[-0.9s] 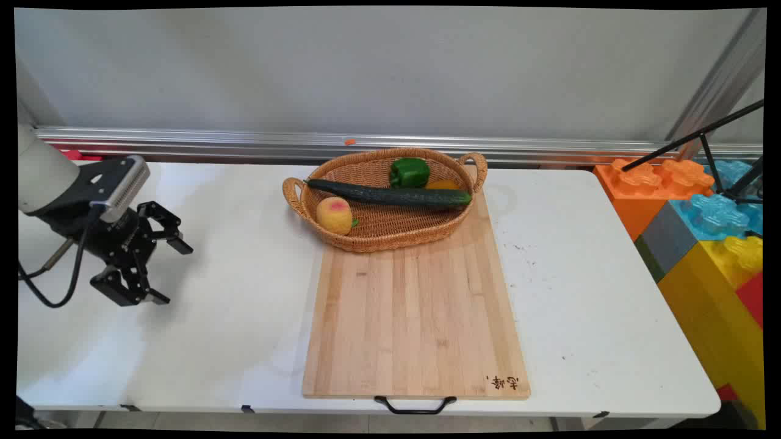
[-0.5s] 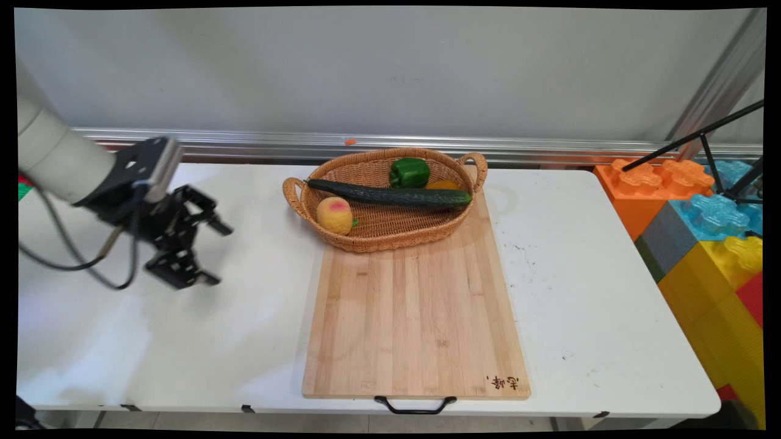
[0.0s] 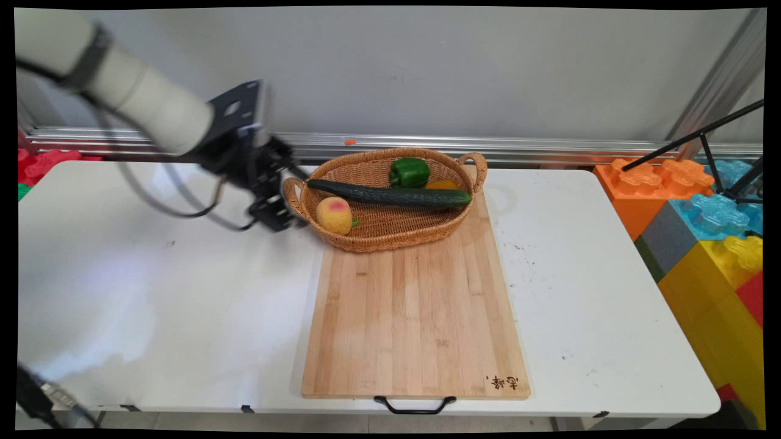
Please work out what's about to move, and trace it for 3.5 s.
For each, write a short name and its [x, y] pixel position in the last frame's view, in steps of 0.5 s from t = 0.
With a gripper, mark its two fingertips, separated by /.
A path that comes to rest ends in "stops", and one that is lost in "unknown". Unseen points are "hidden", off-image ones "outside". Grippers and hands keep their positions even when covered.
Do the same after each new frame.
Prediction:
long dark green cucumber: [393, 195] [393, 195] [393, 195] [393, 195] [400, 179] [408, 165] [417, 208] [423, 243]
black robot gripper: [307, 180]/[305, 224] [363, 153]/[365, 197] [388, 162]/[388, 202] [383, 185]/[382, 212] [389, 173]/[388, 195] [396, 161]/[395, 180] [402, 204]/[400, 225] [408, 239]/[404, 261]

